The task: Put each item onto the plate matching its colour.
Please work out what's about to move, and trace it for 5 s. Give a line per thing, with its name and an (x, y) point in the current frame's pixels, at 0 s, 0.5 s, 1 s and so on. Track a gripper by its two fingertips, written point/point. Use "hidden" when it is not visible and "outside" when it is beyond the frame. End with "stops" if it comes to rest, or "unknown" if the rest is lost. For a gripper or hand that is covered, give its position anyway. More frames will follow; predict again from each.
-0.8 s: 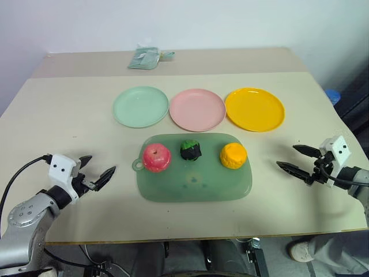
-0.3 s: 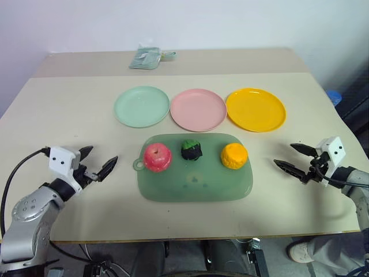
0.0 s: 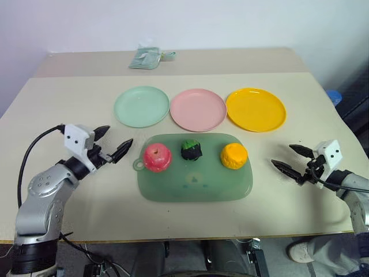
pink-red apple: (157, 158) (157, 158) (159, 153) (165, 120) (186, 104) (197, 108) stops
dark mangosteen with green top: (191, 150) (191, 150) (191, 150) (191, 150) (191, 150) (191, 150) (191, 150) (190, 135) (144, 110) (137, 102) (138, 101)
left gripper: (110, 126)/(133, 138) (131, 130)/(150, 145) (152, 136)/(163, 154) (164, 108)/(174, 124) (184, 94)/(196, 105) (179, 72)/(196, 87) (188, 124)/(200, 146) (186, 129)/(192, 143) (139, 106)/(150, 113) (144, 114)/(159, 128) (171, 144)/(184, 165)
right gripper: (289, 145)/(271, 160) (284, 130)/(265, 146) (265, 134)/(248, 154) (255, 130)/(238, 153) (250, 131)/(234, 155) (251, 137)/(235, 162) (248, 141)/(234, 166) (249, 144)/(234, 168) (251, 138)/(235, 163) (247, 140)/(231, 161) (243, 141)/(228, 156)

